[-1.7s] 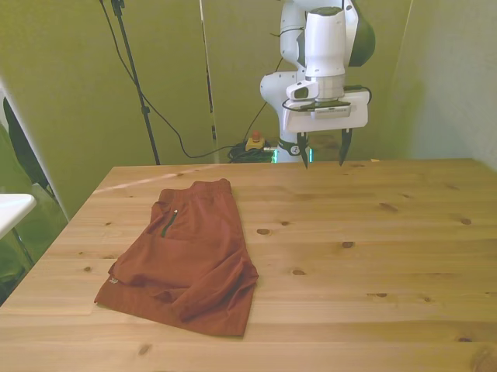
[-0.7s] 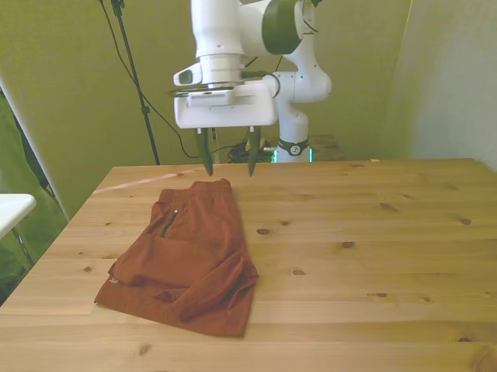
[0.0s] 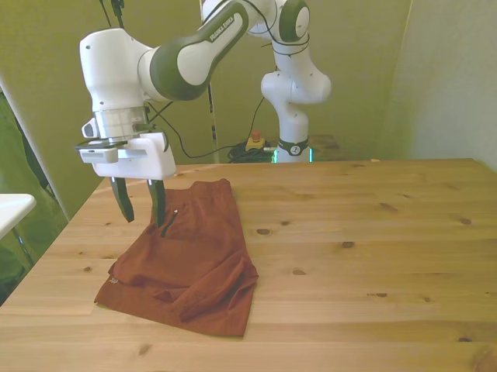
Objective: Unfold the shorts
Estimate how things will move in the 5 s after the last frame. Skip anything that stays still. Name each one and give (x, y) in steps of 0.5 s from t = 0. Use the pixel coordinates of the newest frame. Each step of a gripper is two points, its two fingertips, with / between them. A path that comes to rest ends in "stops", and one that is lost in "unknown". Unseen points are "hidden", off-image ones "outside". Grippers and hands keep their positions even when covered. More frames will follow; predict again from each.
rust-brown shorts: (188, 266) (188, 266) (188, 266) (188, 266) (189, 266) (190, 266) (192, 264) (205, 262) (224, 266) (227, 269) (231, 273)
gripper: (131, 219)/(157, 224) (127, 241)/(150, 249) (135, 250)/(158, 258) (139, 253)/(155, 258) (145, 255)/(152, 257) (151, 250)/(151, 250) (192, 217)/(192, 217) (301, 213)/(301, 213) (349, 241)/(349, 241) (367, 245)/(378, 245) (279, 199)/(310, 202)

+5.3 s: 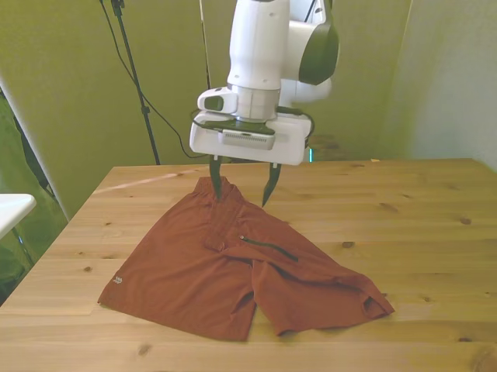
rust-brown shorts: (231, 273) (231, 273) (231, 273) (231, 273) (231, 274) (231, 273) (237, 269) (262, 260) (279, 249) (288, 243) (288, 243)
gripper: (222, 197)/(259, 202) (197, 224)/(234, 230) (192, 237)/(228, 243) (199, 243)/(231, 247) (210, 247)/(226, 248) (218, 244)/(220, 244) (257, 207)/(257, 207) (316, 180)/(316, 180) (337, 177)/(337, 176) (344, 180)/(345, 180) (348, 176)/(360, 174)

